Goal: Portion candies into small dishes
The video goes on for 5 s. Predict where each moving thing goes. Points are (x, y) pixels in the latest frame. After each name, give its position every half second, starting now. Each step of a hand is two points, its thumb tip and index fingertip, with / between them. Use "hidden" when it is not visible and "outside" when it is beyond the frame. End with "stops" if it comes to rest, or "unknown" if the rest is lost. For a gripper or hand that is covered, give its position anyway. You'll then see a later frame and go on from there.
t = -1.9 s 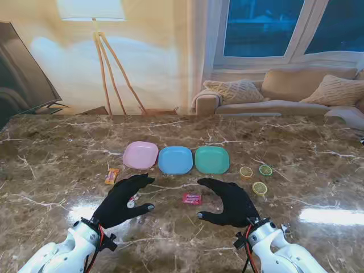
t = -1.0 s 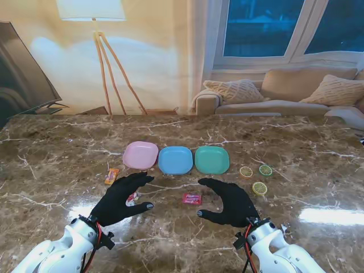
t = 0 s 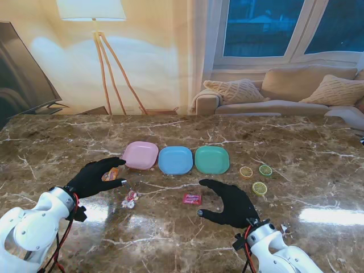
orange wrapped candy: (112, 176) (112, 176) (112, 176) (112, 176) (112, 176) (109, 175) (106, 174) (101, 175) (95, 170) (111, 154) (126, 151)
left: (126, 182)/(126, 162) (113, 177)/(109, 162) (112, 179)/(102, 169) (116, 179)/(105, 170) (116, 179)/(107, 170) (112, 179)/(107, 169) (107, 178)/(105, 169) (101, 179)/(102, 169) (97, 175)/(97, 164) (113, 158)/(113, 148) (128, 155)/(126, 146)
right: (198, 213)/(199, 182) (203, 209)/(206, 180) (202, 209)/(204, 181) (202, 210)/(203, 184) (203, 210)/(203, 185) (203, 210)/(203, 186) (202, 211)/(202, 188) (202, 211)/(202, 189) (201, 211)/(201, 189) (204, 210)/(204, 187) (206, 208)/(206, 187)

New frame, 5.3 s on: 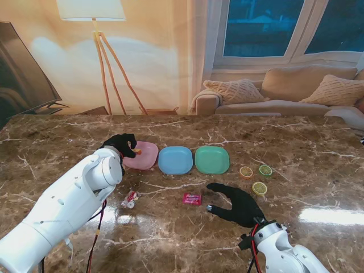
orange wrapped candy: (134, 151) (138, 158) (138, 157) (138, 157) (138, 157) (138, 157) (138, 157) hidden hidden hidden hidden
red and white wrapped candy: (130, 200) (130, 200) (130, 200) (130, 200) (130, 200) (131, 202) (132, 205) (139, 184) (152, 164) (165, 157) (172, 156)
left: (135, 156)/(133, 147) (138, 155)/(139, 146) (135, 169)/(137, 157) (132, 193)/(135, 178) (133, 208)/(137, 191) (133, 208)/(139, 196) (134, 209)/(139, 203) (141, 187)/(145, 182) (154, 167)/(157, 162) (167, 160)/(170, 155) (176, 158)/(178, 152)

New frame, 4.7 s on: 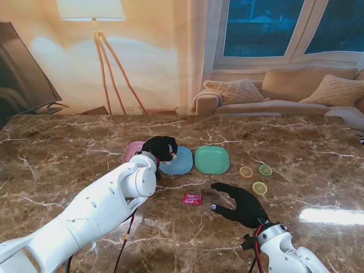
red and white wrapped candy: (170, 155) (174, 158) (176, 160) stops
left: (172, 158)/(175, 152) (178, 159)/(180, 151) (184, 165)/(186, 155) (192, 187)/(195, 177) (197, 203)/(200, 194) (194, 205)/(200, 193) (193, 205)/(199, 196) (193, 206)/(198, 198) stops

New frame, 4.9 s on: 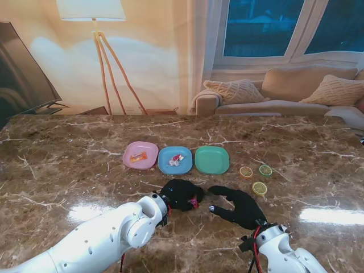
magenta wrapped candy: (191, 201) (188, 202) (183, 201) (169, 186) (147, 157) (136, 147) (141, 153) (150, 161) stops
left: (193, 206)/(199, 201) (191, 207)/(196, 202) (187, 205)/(191, 201) (173, 191)/(176, 186) (151, 163)/(153, 157) (141, 151)/(143, 146) (143, 149)/(144, 141) (148, 149)/(147, 137) (152, 162)/(149, 148) (155, 177)/(151, 161) (156, 187)/(152, 171)
right: (209, 208)/(208, 189) (209, 208)/(207, 189) (209, 208)/(207, 189) (209, 208)/(207, 189) (209, 206)/(208, 188) (210, 205)/(208, 187) (210, 204)/(208, 187) (209, 204)/(207, 187) (209, 201)/(209, 184) (211, 197)/(212, 181) (215, 192)/(217, 177)

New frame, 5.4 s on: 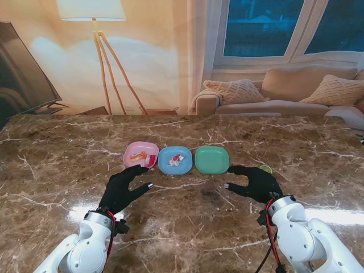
left: (152, 185)/(148, 169) (147, 183)/(143, 167) (144, 181)/(139, 166) stops
right: (224, 185)/(228, 170) (245, 185)/(251, 163) (252, 195)/(257, 173) (256, 201)/(259, 179) (257, 205)/(257, 182) (256, 206)/(253, 183) stops

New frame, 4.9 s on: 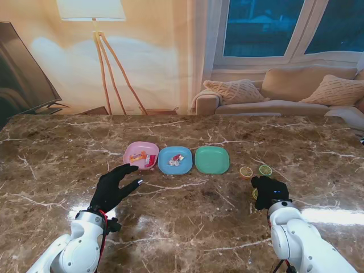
yellow lemon slice candy: (259, 194) (258, 192) (256, 192) (256, 192) (255, 193) (251, 192) (240, 180) (222, 160) (213, 156) (211, 158) (211, 161)
right: (256, 205)/(253, 185) (254, 204)/(251, 185) (253, 203)/(249, 185) (253, 204)/(249, 186) (253, 205)/(247, 187) (250, 204)/(244, 186) (240, 193)/(233, 175) (222, 172)/(214, 157) (214, 167)/(206, 153) (214, 166)/(207, 152) (221, 165)/(213, 149)

